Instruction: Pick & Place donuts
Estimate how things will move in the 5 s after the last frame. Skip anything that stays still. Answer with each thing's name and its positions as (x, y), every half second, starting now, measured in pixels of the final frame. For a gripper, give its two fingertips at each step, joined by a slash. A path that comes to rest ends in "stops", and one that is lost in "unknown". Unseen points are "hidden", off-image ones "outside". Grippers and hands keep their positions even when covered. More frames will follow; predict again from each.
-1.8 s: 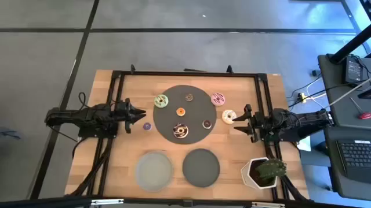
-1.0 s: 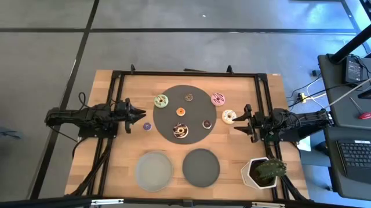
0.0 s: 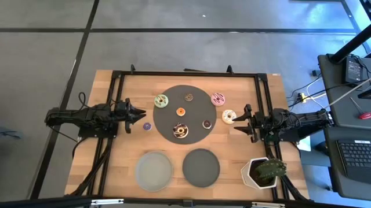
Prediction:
robot's right gripper: (234, 128)/(232, 120) (234, 128)/(232, 120) (234, 128)/(232, 121) (234, 128)/(232, 121) (234, 128)/(232, 120) (234, 126)/(232, 119) (234, 126)/(232, 119) (233, 126)/(233, 119) (233, 117)/(234, 110) (233, 114)/(235, 107) (233, 114)/(235, 107)

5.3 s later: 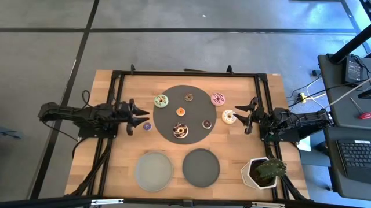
robot's left gripper: (150, 114)/(150, 119) (149, 121)/(150, 126) (148, 127)/(148, 132) (147, 127)/(147, 131) (149, 130)/(149, 131) (157, 148)/(157, 149) (152, 164)/(152, 165) stops

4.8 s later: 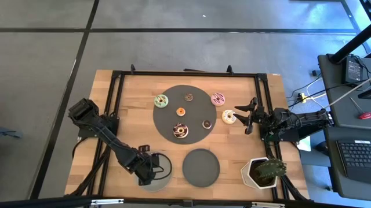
large white donut: (229, 117) (229, 117) (229, 117) (229, 117) (229, 117) (229, 117) (221, 119) (208, 144) (201, 158) stops
robot's left gripper: (152, 166)/(152, 167) (151, 165)/(151, 169) (157, 153)/(158, 157) (170, 130)/(170, 133) (170, 124)/(171, 127) stops
robot's right gripper: (233, 114)/(235, 107) (233, 114)/(235, 107) (235, 114)/(236, 108) (231, 115)/(235, 112) (232, 114)/(237, 111) (231, 115)/(235, 113) (226, 115)/(226, 114) (210, 140)/(210, 140) (202, 155)/(202, 155) (202, 154)/(202, 153) (203, 155)/(202, 151)

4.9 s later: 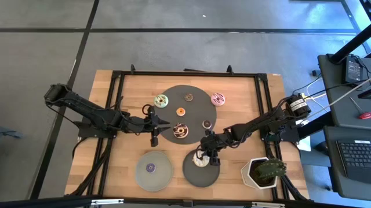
small chocolate donut: (207, 124) (207, 124) (207, 124) (208, 124) (196, 122) (181, 122) (173, 128) (171, 131) stops
robot's left gripper: (170, 123)/(170, 127) (170, 123)/(170, 127) (170, 123)/(170, 127) (170, 123)/(170, 127) (170, 123)/(170, 127) (170, 128)/(170, 131) (165, 138)/(165, 141) (164, 138)/(164, 141) (164, 138)/(164, 141) (164, 138)/(164, 141) (166, 129)/(166, 132)
robot's right gripper: (202, 156)/(202, 152) (205, 144)/(205, 140) (206, 125)/(208, 121) (208, 124)/(209, 122) (200, 121)/(201, 121) (182, 120)/(182, 119) (172, 128)/(172, 128) (171, 130)/(171, 129) (167, 128)/(167, 128) (168, 129)/(168, 128) (171, 131)/(170, 126)

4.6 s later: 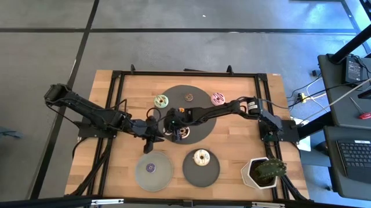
small chocolate donut: (168, 131) (168, 131) (169, 131) (170, 131) (170, 131) (170, 131) (170, 131) (169, 132) (167, 138) (164, 150) (161, 161)
robot's left gripper: (164, 137)/(164, 140) (166, 127)/(167, 130) (167, 127)/(168, 130) (171, 124)/(172, 129) (171, 122)/(173, 128) (171, 125)/(172, 130) (169, 126)/(170, 130) (169, 129)/(169, 129) (171, 138)/(171, 138) (162, 160)/(162, 160) (161, 162)/(161, 162)
robot's right gripper: (168, 130)/(168, 128) (170, 130)/(170, 125) (181, 127)/(181, 121) (204, 120)/(205, 115) (211, 120)/(212, 115) stops

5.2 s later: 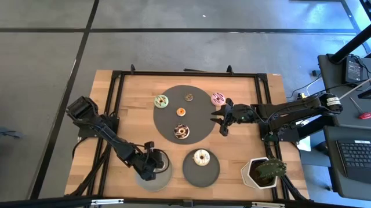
large striped chocolate donut: (181, 131) (181, 131) (181, 131) (181, 131) (181, 131) (182, 130) (184, 136) (185, 147) (187, 158) (190, 165) (192, 170)
robot's left gripper: (161, 162)/(161, 162) (161, 161)/(161, 164) (161, 159)/(161, 164) (163, 157)/(163, 162) (165, 141)/(166, 146) (164, 141)/(165, 146) (164, 140)/(165, 146) (164, 139)/(165, 144) stops
robot's right gripper: (210, 119)/(211, 114) (209, 119)/(211, 114) (200, 125)/(200, 119) (189, 138)/(188, 133) (184, 140)/(182, 134) (185, 136)/(184, 131) (185, 134)/(185, 132) (185, 130)/(185, 130) (191, 161)/(190, 161) (194, 171)/(193, 170) (196, 173)/(196, 173)

